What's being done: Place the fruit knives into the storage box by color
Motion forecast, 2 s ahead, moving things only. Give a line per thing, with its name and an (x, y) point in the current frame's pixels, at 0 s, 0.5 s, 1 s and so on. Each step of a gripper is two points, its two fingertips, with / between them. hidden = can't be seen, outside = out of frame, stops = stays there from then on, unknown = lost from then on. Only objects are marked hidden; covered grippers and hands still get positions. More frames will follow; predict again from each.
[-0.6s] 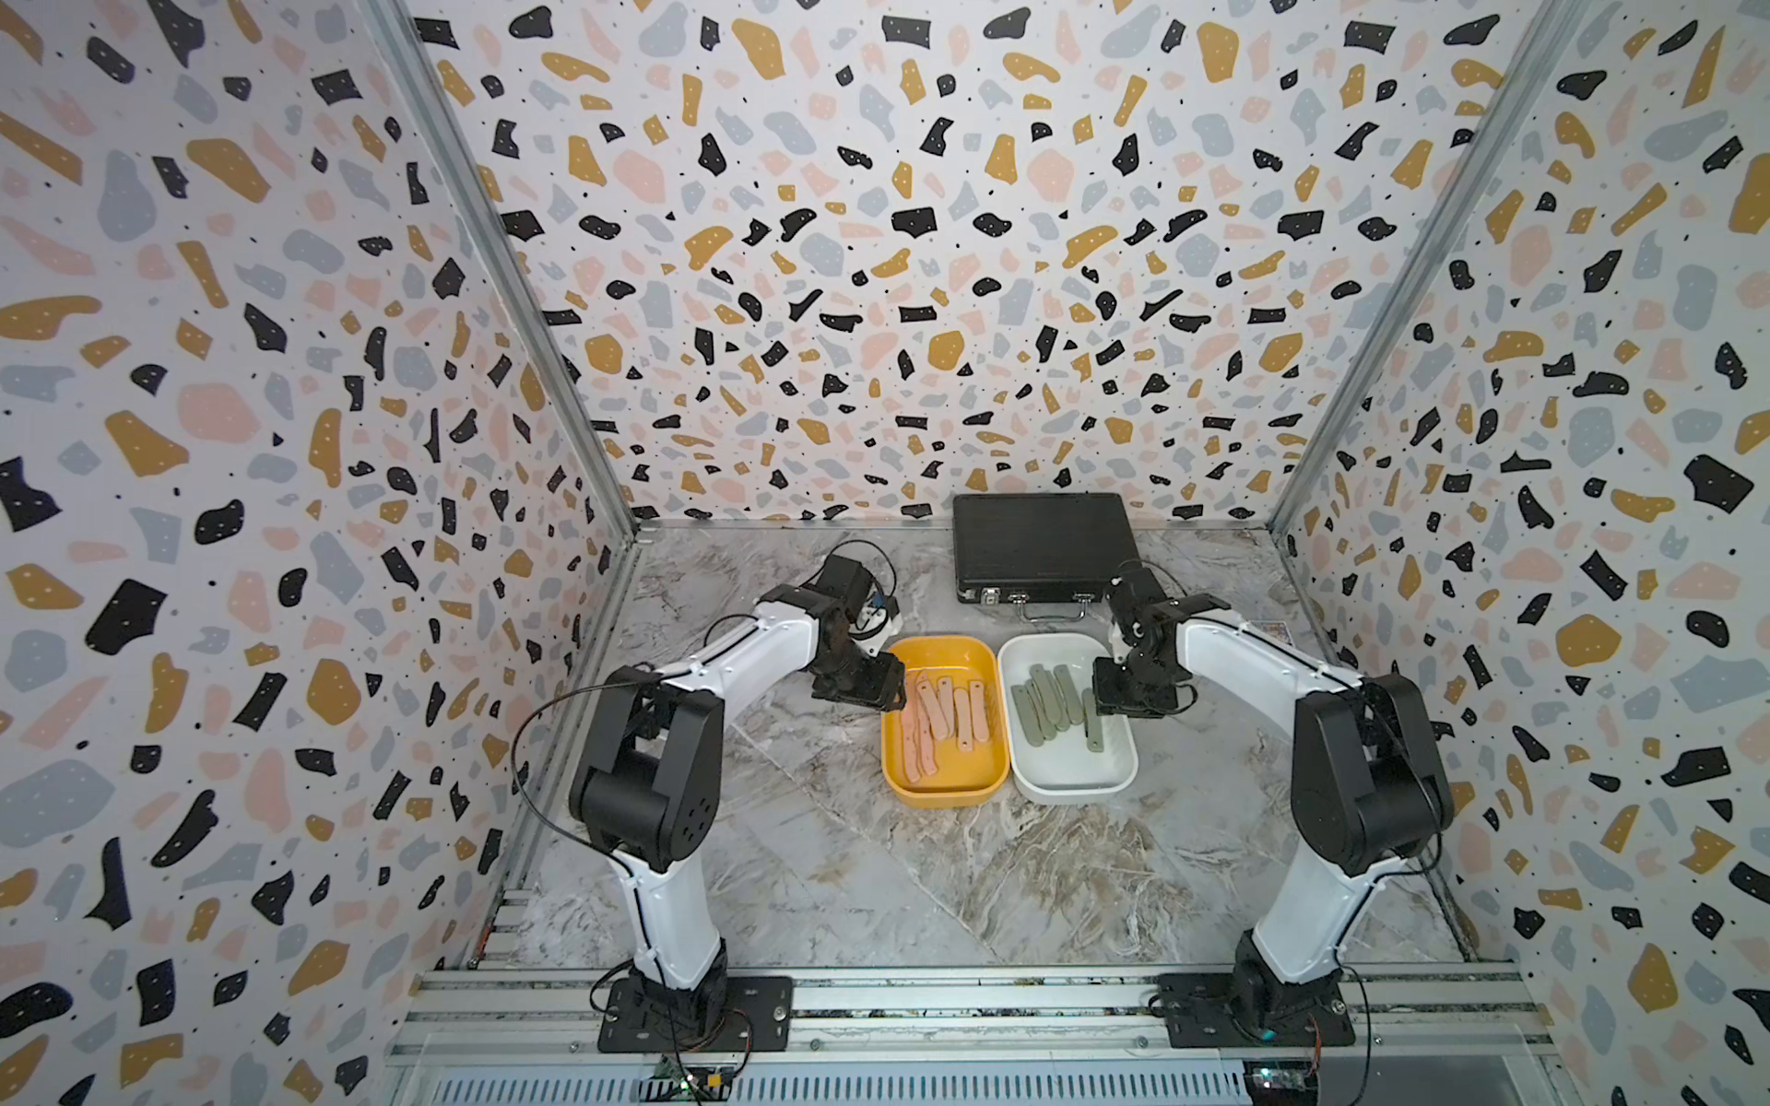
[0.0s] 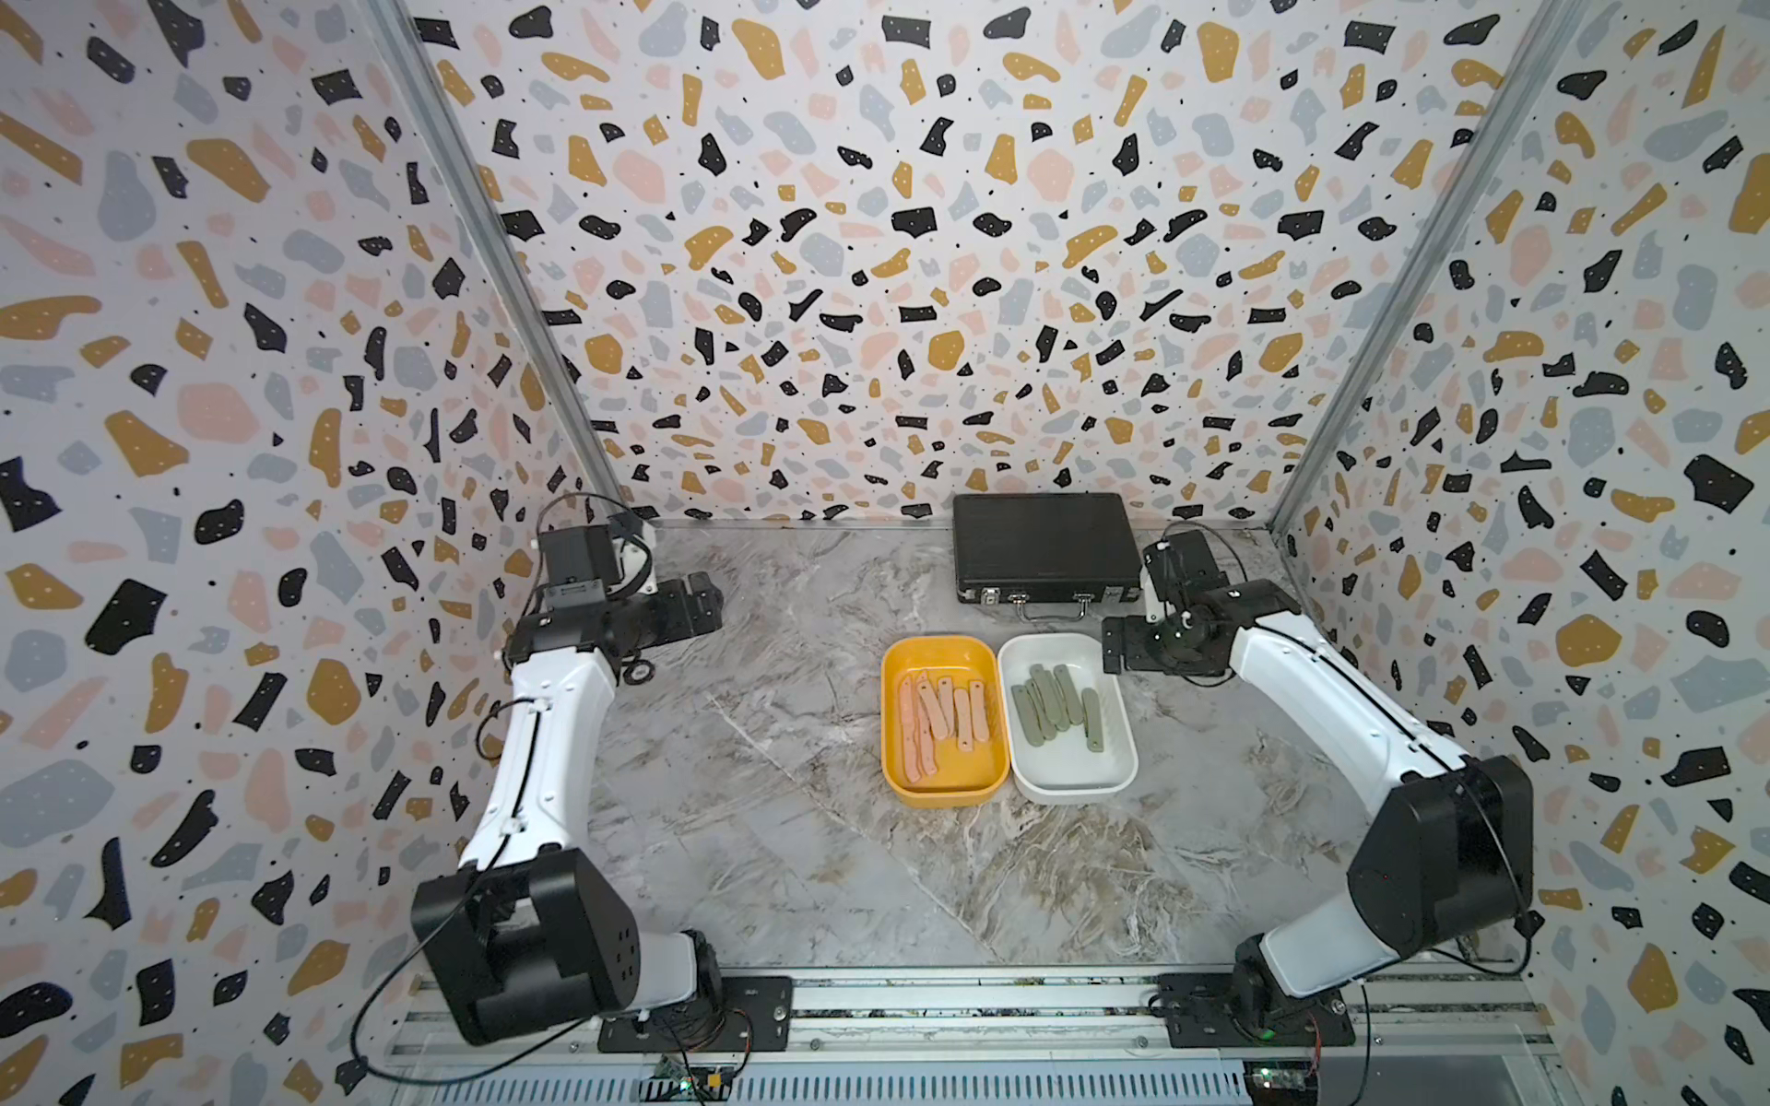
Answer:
left gripper: (722, 622)/(713, 583) (737, 729)/(721, 685) (763, 743)/(749, 702) stops
right gripper: (1106, 666)/(1103, 625) (1150, 726)/(1150, 682) (1161, 740)/(1162, 702) (1169, 736)/(1175, 697) (1167, 727)/(1175, 688)

